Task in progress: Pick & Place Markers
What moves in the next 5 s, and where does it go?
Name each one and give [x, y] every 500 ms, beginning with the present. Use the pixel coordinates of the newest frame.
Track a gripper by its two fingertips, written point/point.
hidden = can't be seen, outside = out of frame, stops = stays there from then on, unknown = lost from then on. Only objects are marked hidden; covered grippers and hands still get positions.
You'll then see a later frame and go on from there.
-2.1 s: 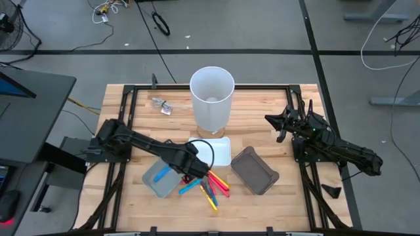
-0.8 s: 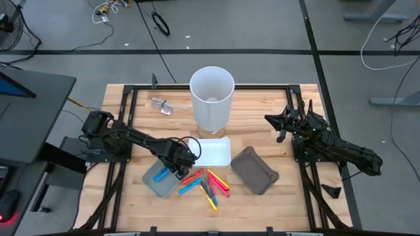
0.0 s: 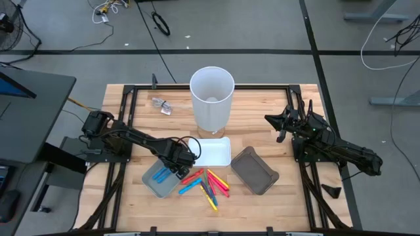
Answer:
robot's left gripper: [172, 164]/[175, 167] [172, 166]/[175, 169] [173, 166]/[176, 169] [175, 165]/[181, 170] [176, 169]/[183, 176] [182, 172]/[189, 180] [190, 177]/[197, 185] [189, 181]/[196, 189] [190, 180]/[197, 188] stops

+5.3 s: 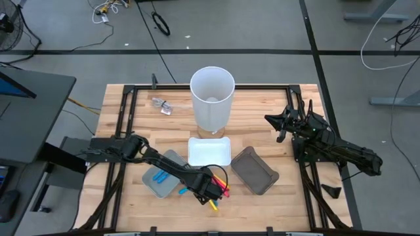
blue marker: [190, 186] [190, 187] [193, 191] [192, 192] [193, 193] [197, 194] [192, 191] [187, 186] [180, 182] [170, 177] [166, 175]
robot's left gripper: [192, 180]/[198, 188] [194, 183]/[199, 191] [197, 188]/[199, 190] [197, 187]/[198, 190] [198, 188]/[200, 190] [204, 187]/[205, 190] [197, 183]/[199, 186] [193, 178]/[195, 180] [186, 173]/[188, 175] [174, 169]/[176, 171] [169, 167]/[171, 168]

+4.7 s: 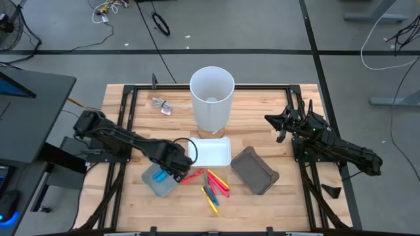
robot's left gripper: [171, 167]/[173, 169] [169, 167]/[171, 169] [170, 166]/[171, 168] [168, 164]/[173, 170] [168, 164]/[174, 171] [170, 166]/[176, 173] [171, 168]/[177, 175] [182, 170]/[188, 179] [189, 175]/[195, 183] [192, 176]/[198, 184] [193, 175]/[199, 183]

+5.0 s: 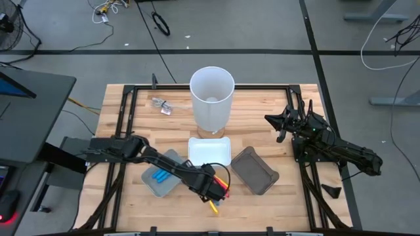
blue marker: [160, 172] [161, 171] [162, 174] [168, 185] stops
blue marker: [163, 173] [164, 173] [166, 175] [173, 185] stops
blue marker: [167, 176] [167, 176] [169, 178] [177, 188] stops
red marker: hidden [193, 177] [193, 178] [195, 180] [193, 181] [192, 183] [190, 185] [188, 187] hidden [166, 179] [164, 179]
robot's left gripper: [193, 175]/[199, 183] [193, 172]/[198, 180] [193, 176]/[198, 183] [194, 179]/[197, 183] [194, 179]/[196, 181] [193, 182]/[195, 184] [191, 183]/[193, 185] [188, 182]/[190, 184] [180, 178]/[182, 180] [169, 178]/[172, 180] [163, 176]/[165, 177]

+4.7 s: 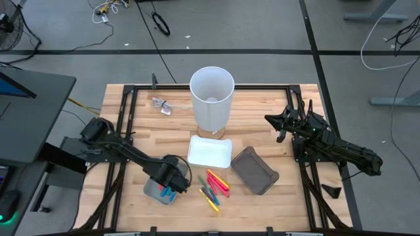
robot's left gripper: [164, 176]/[167, 178] [162, 176]/[165, 177] [161, 177]/[165, 180] [160, 176]/[167, 180] [161, 176]/[169, 182] [168, 174]/[175, 182] [176, 174]/[179, 185] [179, 173]/[179, 185] [183, 171]/[180, 182] [183, 170]/[181, 182] [193, 170]/[190, 182]

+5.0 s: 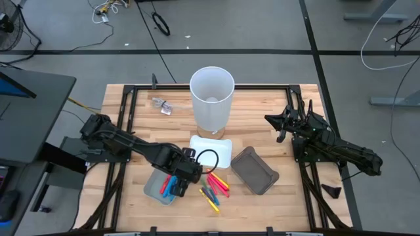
robot's left gripper: [193, 170]/[190, 182] [199, 173]/[197, 184] [202, 175]/[199, 185] [205, 175]/[201, 185] [204, 178]/[200, 186] [203, 182]/[198, 188] [200, 184]/[200, 186] [200, 180]/[200, 181] [202, 179]/[201, 180] [203, 174]/[202, 176] [204, 171]/[203, 172]

